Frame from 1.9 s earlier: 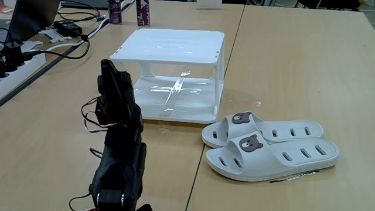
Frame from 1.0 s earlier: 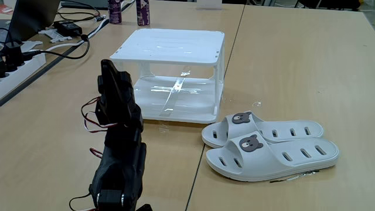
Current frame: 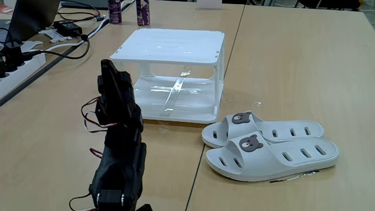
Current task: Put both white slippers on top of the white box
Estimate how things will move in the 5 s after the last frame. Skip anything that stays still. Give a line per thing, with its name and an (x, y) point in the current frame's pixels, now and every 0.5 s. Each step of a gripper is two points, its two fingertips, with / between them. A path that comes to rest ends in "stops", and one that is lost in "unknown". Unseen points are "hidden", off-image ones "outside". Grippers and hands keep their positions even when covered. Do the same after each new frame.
white slipper with bear: (262, 131) (262, 131) (262, 131) (262, 131) (262, 131) (262, 131) (262, 131) (263, 131) (271, 131) (277, 130) (279, 131)
white slipper with bear: (271, 157) (271, 157) (271, 157) (271, 157) (271, 157) (271, 157) (271, 157) (273, 157) (281, 157) (287, 158) (288, 159)
gripper: (107, 64)/(107, 64) (108, 58)/(108, 58) (136, 43)/(136, 43) (143, 89)/(143, 89) (159, 120)/(159, 120) (200, 120)/(200, 120) (206, 116)/(205, 121) (218, 109)/(216, 116) (253, 111)/(250, 122) (265, 115)/(261, 125) (271, 114)/(267, 122)

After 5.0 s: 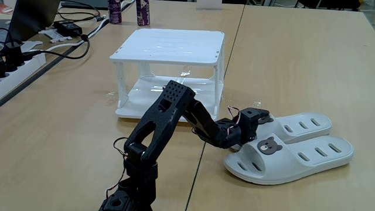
white slipper with bear: (279, 131) (283, 114) (257, 75) (232, 35) (203, 4) (162, 7) (121, 10) (134, 30) (139, 38) stops
gripper: (271, 114)/(267, 122) (277, 93)/(277, 94) (274, 24)/(274, 25) outside outside outside outside (138, 16)/(138, 16) (139, 18)/(136, 31) (137, 20)/(135, 35) (148, 2)/(147, 12)

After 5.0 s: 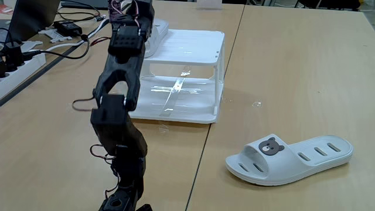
white slipper with bear: (288, 160) (288, 160) (288, 160) (288, 160) (288, 160) (289, 160) (290, 159) (295, 142) (304, 80) (293, 26) (243, 11)
gripper: (148, 2)/(147, 12) (149, 51)/(149, 51) (167, 109)/(167, 109) (239, 155)/(239, 155) (254, 145)/(252, 151) (273, 139)/(270, 147) (290, 138)/(286, 148) (293, 139)/(293, 139) (311, 58)/(311, 58) outside outside

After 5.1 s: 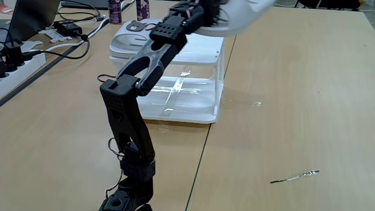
white slipper with bear: (231, 10) (187, 21) (184, 25) (183, 29) (183, 34) (184, 40) stops
gripper: outside outside (177, 5)/(177, 5) (182, 8)/(182, 8) (184, 23)/(184, 23) (184, 26)/(182, 33) (184, 26)/(181, 37) (181, 24)/(178, 41) (173, 27)/(169, 45) (154, 28)/(150, 47) outside

